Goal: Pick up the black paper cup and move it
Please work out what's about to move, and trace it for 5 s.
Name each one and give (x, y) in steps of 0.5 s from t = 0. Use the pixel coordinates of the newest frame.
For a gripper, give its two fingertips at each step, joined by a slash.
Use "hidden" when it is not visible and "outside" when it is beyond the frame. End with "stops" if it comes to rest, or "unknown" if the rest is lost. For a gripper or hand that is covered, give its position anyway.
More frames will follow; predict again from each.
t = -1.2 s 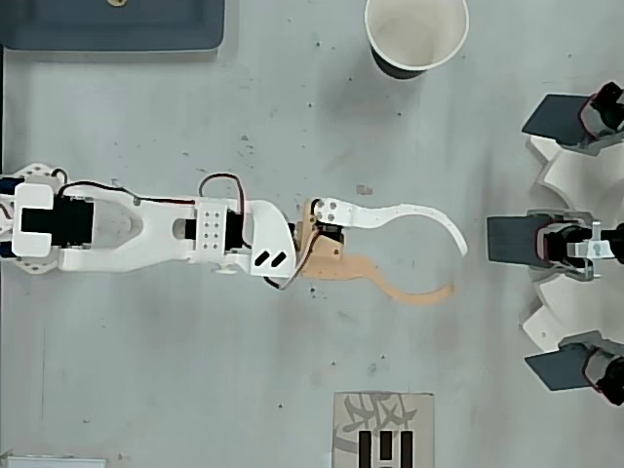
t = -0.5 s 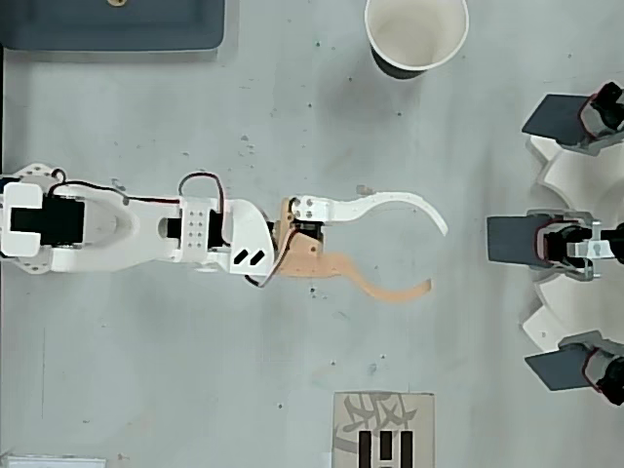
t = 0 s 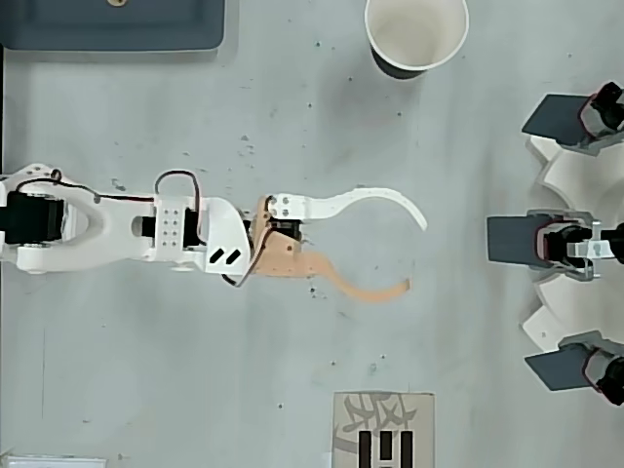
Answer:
gripper: (382, 248)/(383, 234) (354, 236)/(354, 203) (320, 201)/(315, 148) (292, 175)/(280, 116) (309, 145)/(291, 81) (349, 112)/(327, 46) (384, 93)/(362, 32) (403, 70)/(379, 10) (420, 51)/outside (421, 37)/outside (423, 36)/outside

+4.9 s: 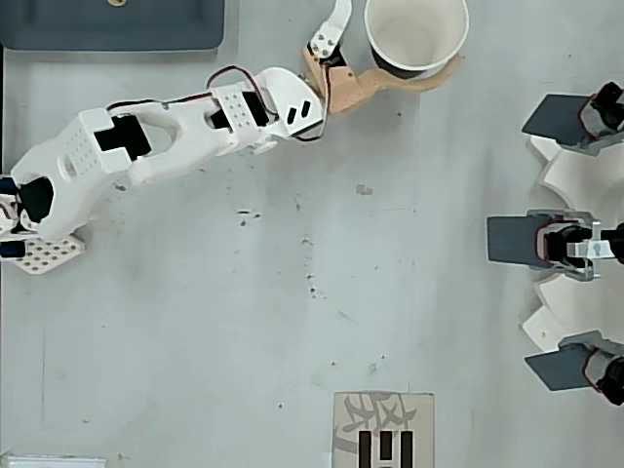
black paper cup with white interior: (413, 27) (413, 27) (416, 28) (418, 30) (397, 52) (377, 74) (356, 97) (357, 138) (358, 180) (372, 208) (394, 221)
gripper: (423, 36)/outside (424, 36)/outside (426, 34)/(417, 13) (425, 35)/(419, 21) (416, 48)/(410, 34) (386, 68)/(380, 54) (361, 101)/(356, 87) (357, 136)/(354, 121) (365, 185)/(363, 169) (376, 220)/(375, 205) (401, 229)/(401, 214)

